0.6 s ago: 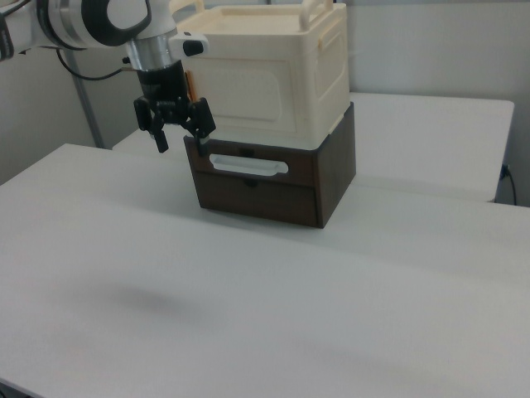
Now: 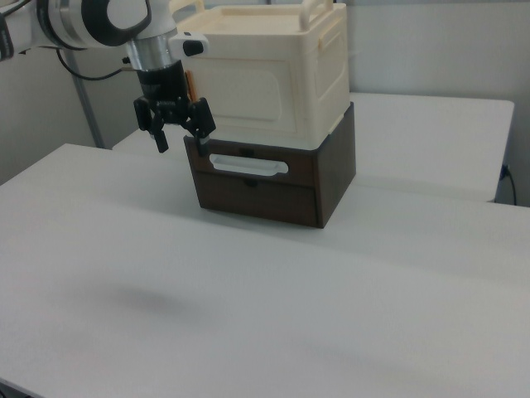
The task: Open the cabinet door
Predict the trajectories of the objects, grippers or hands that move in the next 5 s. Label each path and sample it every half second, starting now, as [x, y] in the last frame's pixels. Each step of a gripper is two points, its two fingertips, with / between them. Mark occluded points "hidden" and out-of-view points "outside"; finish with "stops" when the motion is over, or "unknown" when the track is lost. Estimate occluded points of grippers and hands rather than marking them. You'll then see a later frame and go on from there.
gripper: [204, 155]/[167, 152] [206, 153]/[169, 150] [198, 127]/[164, 124] [200, 100]/[170, 94] [208, 86]/[177, 81] [204, 84]/[178, 82] [197, 84]/[183, 84] [191, 85]/[187, 85] [183, 95]/[177, 95] [186, 115]/[154, 114] [190, 83]/[156, 83]

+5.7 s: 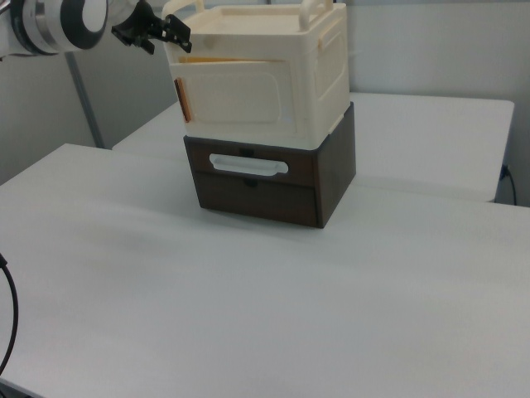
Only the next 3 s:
cream cabinet door with copper handle: [235, 99] [235, 99] [232, 104] [229, 109] [245, 115] [262, 121] [278, 128]
gripper: [189, 49]/[155, 51] [188, 58]/[155, 61] [191, 66]/[157, 70] [181, 89]/[146, 93] [182, 116]/[146, 119] [226, 123]/[190, 123] [216, 131]/[180, 130]

